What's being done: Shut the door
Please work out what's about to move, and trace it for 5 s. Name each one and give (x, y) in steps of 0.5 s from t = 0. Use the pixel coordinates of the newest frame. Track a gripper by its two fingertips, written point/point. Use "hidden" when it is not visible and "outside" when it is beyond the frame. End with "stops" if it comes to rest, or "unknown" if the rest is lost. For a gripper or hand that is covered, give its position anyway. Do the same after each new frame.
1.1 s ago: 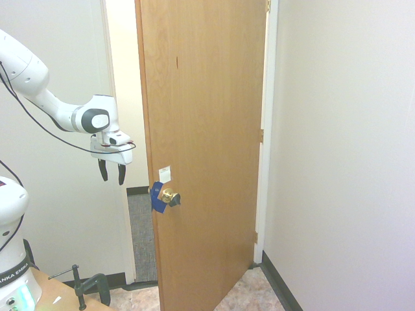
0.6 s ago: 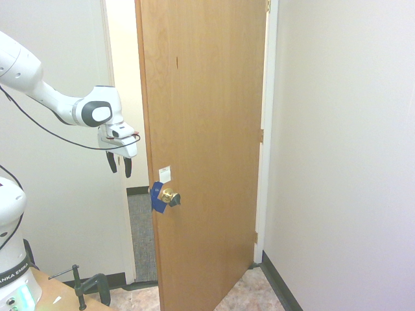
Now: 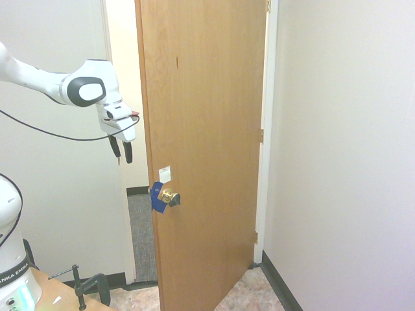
wooden door: (206, 140) (206, 140) (206, 140) (204, 140) (194, 137) (189, 133) stops
robot gripper: (119, 157)/(130, 163) (129, 157)/(137, 165) (156, 163)/(163, 175) (169, 169)/(177, 180) (156, 162)/(167, 169) (151, 148)/(163, 152) (143, 142)/(153, 147) (135, 136)/(144, 141) (132, 131)/(139, 137) (137, 126)/(141, 129) (136, 123)/(142, 124)

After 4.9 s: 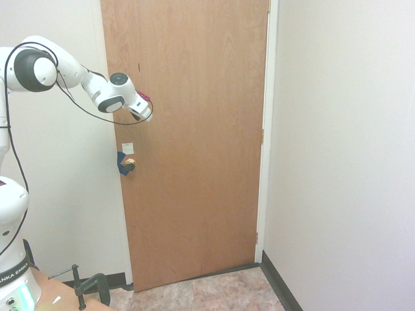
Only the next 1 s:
robot gripper: (137, 120)/(143, 121) (129, 134)/(135, 137) (121, 148)/(126, 153)

